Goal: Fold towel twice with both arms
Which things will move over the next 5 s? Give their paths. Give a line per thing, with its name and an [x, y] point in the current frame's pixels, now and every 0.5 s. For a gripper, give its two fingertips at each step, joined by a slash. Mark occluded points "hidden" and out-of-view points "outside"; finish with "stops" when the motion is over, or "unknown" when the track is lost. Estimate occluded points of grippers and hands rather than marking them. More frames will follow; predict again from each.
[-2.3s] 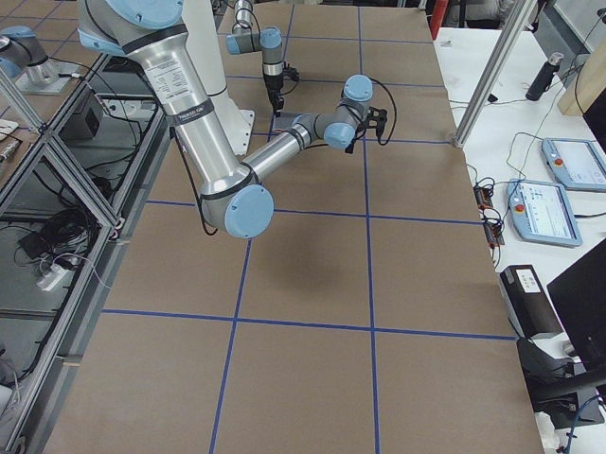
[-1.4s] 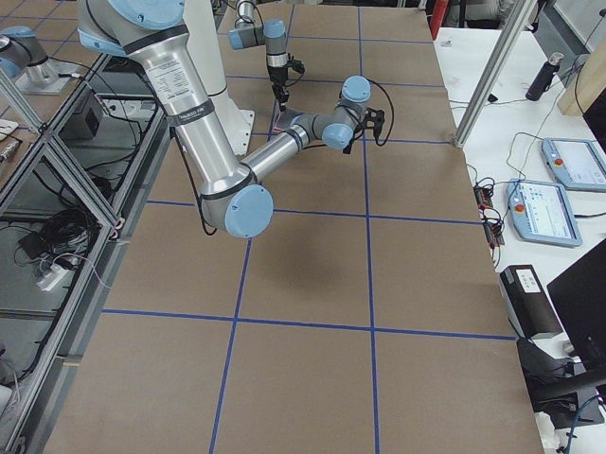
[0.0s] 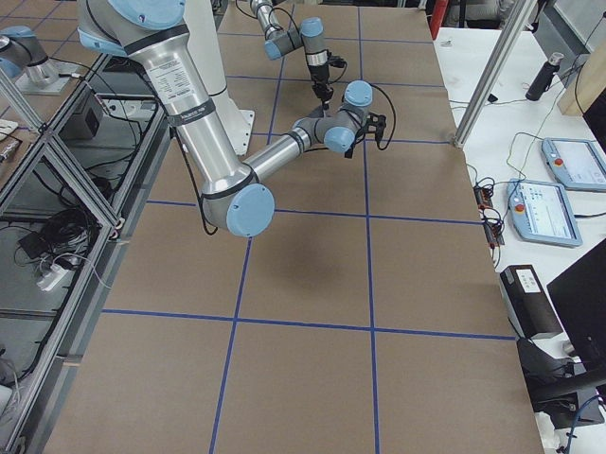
robot's left gripper: [325, 109]/[325, 109] [329, 110]/[330, 111] [337, 113]/[337, 113] [343, 122]/[344, 122] [347, 114]/[359, 117] [359, 91]/[373, 95] [361, 66]/[372, 71] [362, 59]/[372, 63] stops
robot's right gripper: [352, 134]/[348, 155] [352, 134]/[348, 155] [353, 135]/[349, 156] [354, 138]/[350, 158] [354, 136]/[350, 157] [358, 122]/[354, 143] [353, 100]/[351, 120] [343, 94]/[340, 111] [343, 112]/[343, 114] [347, 118]/[347, 118] [350, 124]/[350, 124]

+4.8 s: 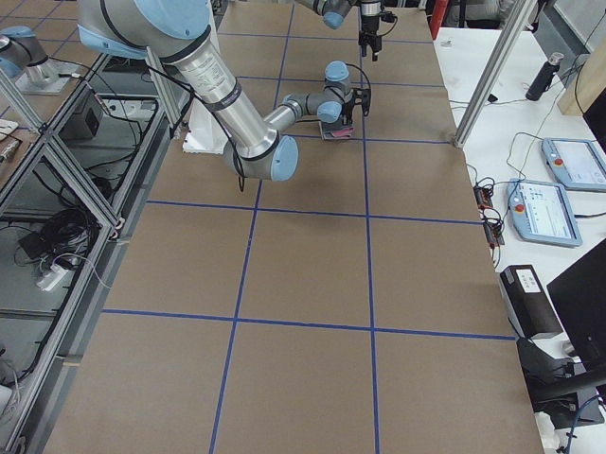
robot's left gripper: [362, 57]/[372, 62] [362, 57]/[372, 62] [362, 57]/[372, 62] [363, 56]/[372, 60] [368, 48]/[377, 51] [372, 35]/[379, 40] [376, 11]/[378, 19] outside/[364, 3] outside outside/[334, 1] outside
robot's right gripper: [350, 122]/[350, 122] [350, 128]/[350, 128] [355, 127]/[355, 127] [366, 112]/[364, 121] [373, 108]/[369, 128] [372, 127]/[370, 147] [384, 168]/[389, 187] [386, 218]/[398, 242] [366, 263]/[376, 291] [349, 291]/[354, 323] [348, 278]/[348, 311]

